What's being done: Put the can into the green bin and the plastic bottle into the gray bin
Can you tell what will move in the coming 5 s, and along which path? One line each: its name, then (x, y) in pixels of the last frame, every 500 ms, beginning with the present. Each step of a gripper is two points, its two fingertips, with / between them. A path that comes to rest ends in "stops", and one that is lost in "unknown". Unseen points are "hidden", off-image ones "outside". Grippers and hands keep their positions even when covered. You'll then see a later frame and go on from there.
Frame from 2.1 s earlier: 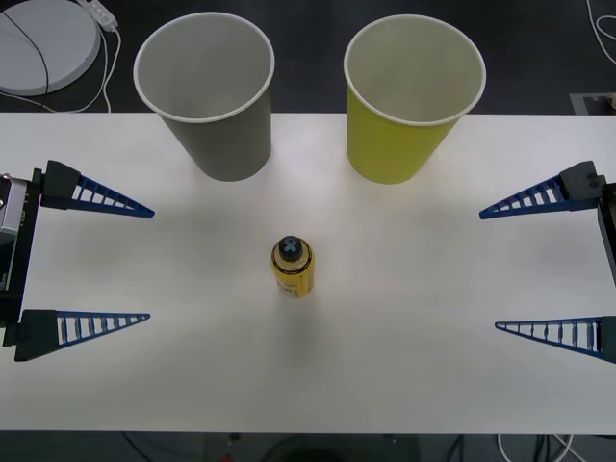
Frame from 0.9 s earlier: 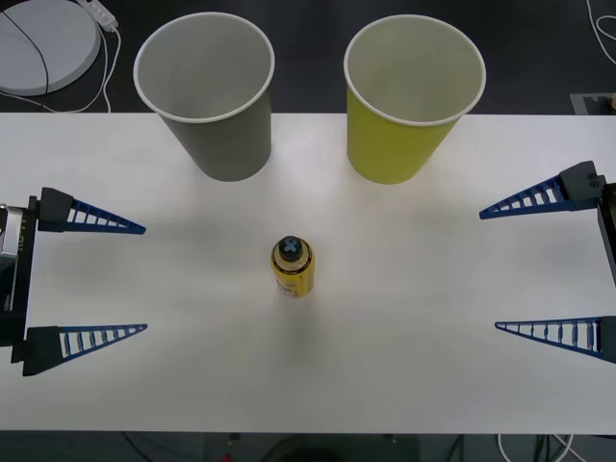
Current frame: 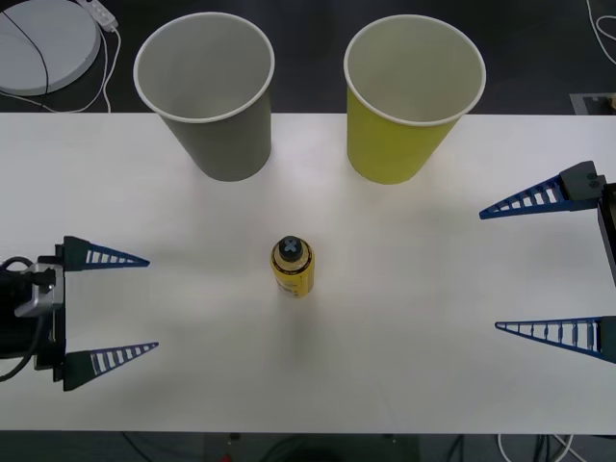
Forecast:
robot's left gripper: (154, 343)/(148, 268) (188, 339)/(176, 267) (211, 334)/(197, 264) (237, 326)/(218, 258) (266, 314)/(245, 250) (288, 305)/(264, 243) (305, 299)/(280, 238) (320, 287)/(293, 226) (333, 282)/(305, 222) (332, 275)/(311, 231) (325, 261)/(317, 245)

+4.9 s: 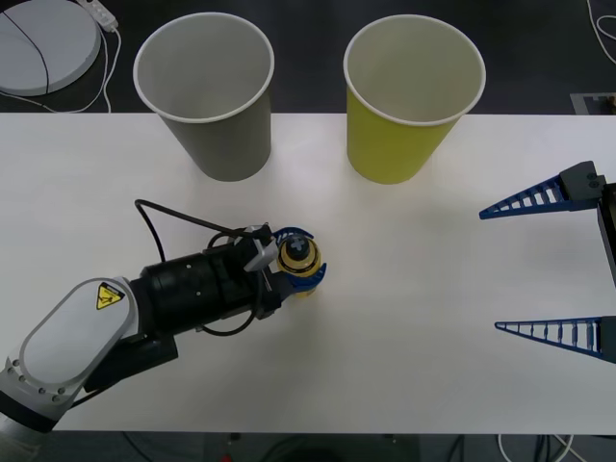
yellow plastic bottle with black cap: (299, 265) (296, 265) (285, 262) (276, 258) (269, 251) (247, 239) (211, 243) (173, 249) (132, 251) (93, 243) (74, 230)
robot's left gripper: (325, 261)/(317, 245) (321, 260)/(314, 245) (311, 260)/(304, 244) (303, 254)/(295, 237) (297, 243)/(288, 227) (275, 225)/(262, 212) (239, 224)/(225, 212) (200, 231)/(185, 219) (160, 232)/(146, 220) (128, 225)/(115, 211) (113, 214)/(100, 199)

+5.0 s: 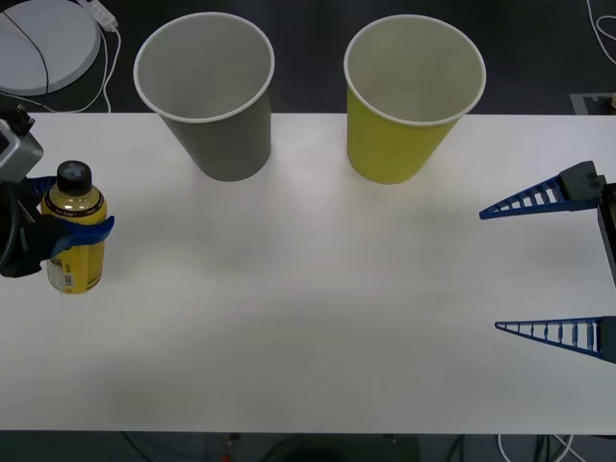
yellow plastic bottle with black cap: (74, 230) (56, 212) (49, 185) (44, 154) (61, 118) (84, 89) (106, 62) (140, 38) (171, 19) (190, 8) (201, 16)
robot's left gripper: (113, 214)/(100, 199) (94, 199)/(83, 183) (90, 175)/(81, 159) (89, 149)/(81, 132) (109, 112)/(101, 96) (128, 88)/(120, 72) (155, 62)/(148, 46) (189, 35)/(181, 21) (218, 9)/outside (238, 2)/outside (240, 1)/outside

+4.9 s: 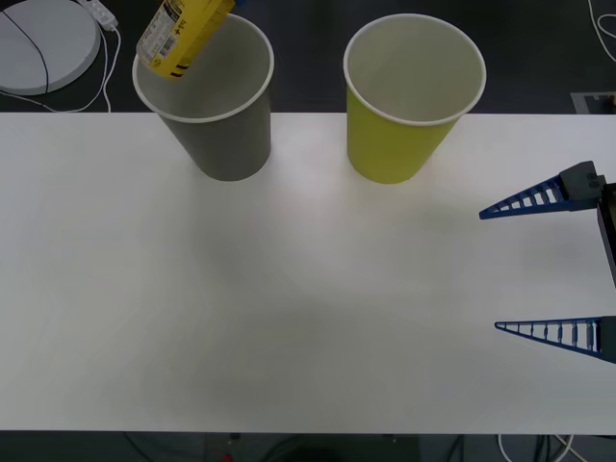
yellow plastic bottle with black cap: (195, 8) (235, 72) (224, 89) (218, 94) stops
robot's left gripper: (240, 1)/outside (251, 15)/outside (256, 20)/outside (254, 22)/outside (231, 40)/outside (197, 76)/(172, 19) (172, 106)/(153, 45) (160, 147)/(147, 83) (132, 203)/(127, 130) (116, 256)/(118, 176) (108, 296)/(116, 211)

